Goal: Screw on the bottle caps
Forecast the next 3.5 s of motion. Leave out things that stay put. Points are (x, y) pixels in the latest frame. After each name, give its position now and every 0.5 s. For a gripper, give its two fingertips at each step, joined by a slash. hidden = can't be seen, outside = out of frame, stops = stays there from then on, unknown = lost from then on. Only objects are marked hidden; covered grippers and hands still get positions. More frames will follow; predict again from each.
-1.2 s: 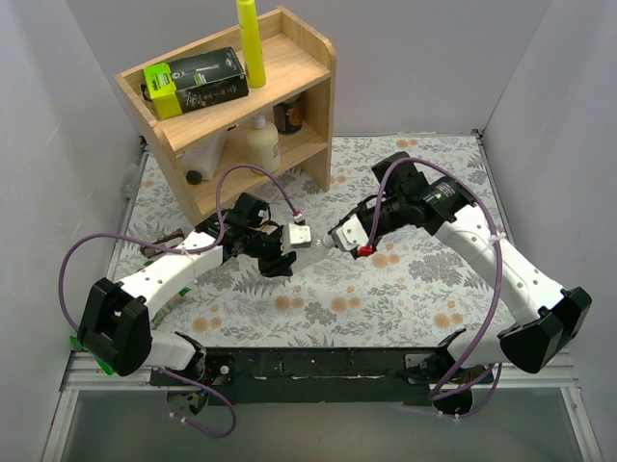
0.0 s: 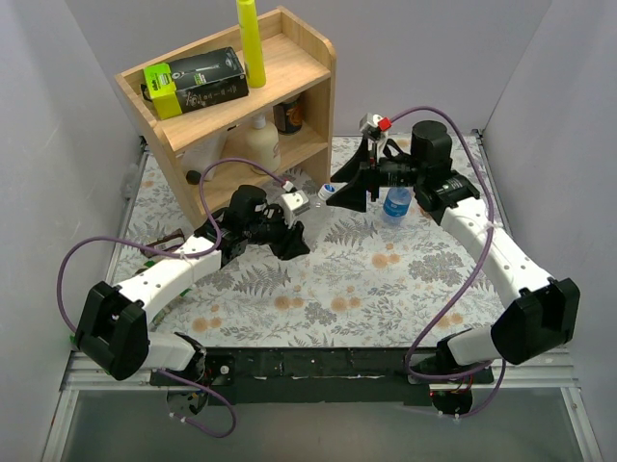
clear bottle with blue cap: (312, 217) (312, 214) (340, 216) (353, 237) (354, 239) (353, 237) (352, 234) (351, 230)
robot's left gripper: (304, 241)/(309, 250) (302, 240)/(310, 251) (280, 238)/(299, 265) (275, 257)/(293, 283) (276, 258)/(293, 284) (275, 259)/(293, 285) (270, 260)/(291, 282) (263, 254)/(287, 275)
robot's right gripper: (326, 199)/(330, 178) (319, 191)/(319, 187) (340, 195)/(343, 186) (349, 218)/(351, 210) (352, 224)/(354, 212) (351, 228)/(356, 207) (350, 226)/(357, 198) (348, 207)/(358, 178)

